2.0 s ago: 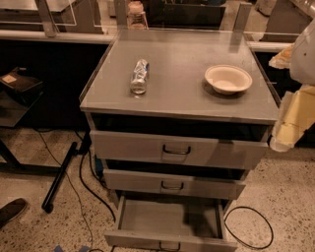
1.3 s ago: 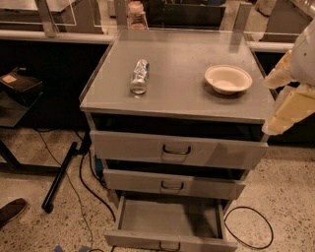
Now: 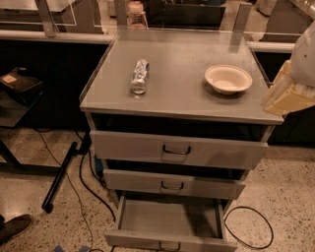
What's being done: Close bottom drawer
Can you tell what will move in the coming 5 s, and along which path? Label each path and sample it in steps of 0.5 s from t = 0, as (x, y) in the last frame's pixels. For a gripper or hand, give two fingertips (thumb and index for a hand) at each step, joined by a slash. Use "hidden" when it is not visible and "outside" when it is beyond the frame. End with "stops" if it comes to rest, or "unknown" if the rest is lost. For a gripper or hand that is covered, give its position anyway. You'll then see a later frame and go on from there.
robot gripper with yellow fingers: (262, 104)/(265, 109) (261, 136)/(264, 141) (260, 169)/(263, 174) (256, 198)/(259, 203) (248, 221)/(251, 224) (239, 244)/(242, 245) outside outside outside outside outside

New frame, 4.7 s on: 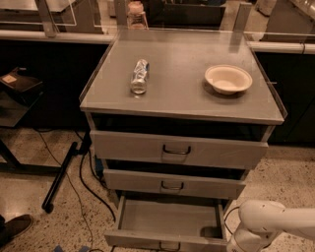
gray drawer with black handle: (170, 223) (170, 223) (170, 223) (170, 223) (170, 223) (170, 223) (170, 223) (170, 222) (170, 221) (170, 219) (171, 215)
robot gripper with yellow fingers: outside outside outside outside (213, 249)/(215, 250) (212, 249)/(214, 250) (211, 248)/(213, 250) (210, 246)/(212, 250) (210, 244)/(212, 248) (209, 241)/(211, 246) (208, 237)/(210, 242)

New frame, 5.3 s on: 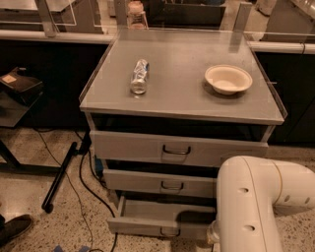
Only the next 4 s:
gray drawer with black handle: (171, 213) (170, 212) (170, 209) (171, 205) (171, 200) stops
robot gripper with yellow fingers: (208, 234)/(210, 239) (206, 230)/(208, 235) (205, 226)/(207, 230) (204, 221)/(206, 225) (205, 215)/(206, 219) (205, 212)/(207, 216) (207, 213)/(208, 217) (220, 223)/(222, 227) (234, 234)/(236, 238)
human hand: outside (1, 181)/(7, 184) (5, 185)/(9, 186) (10, 190)/(13, 190) (12, 190)/(15, 190) outside outside outside outside

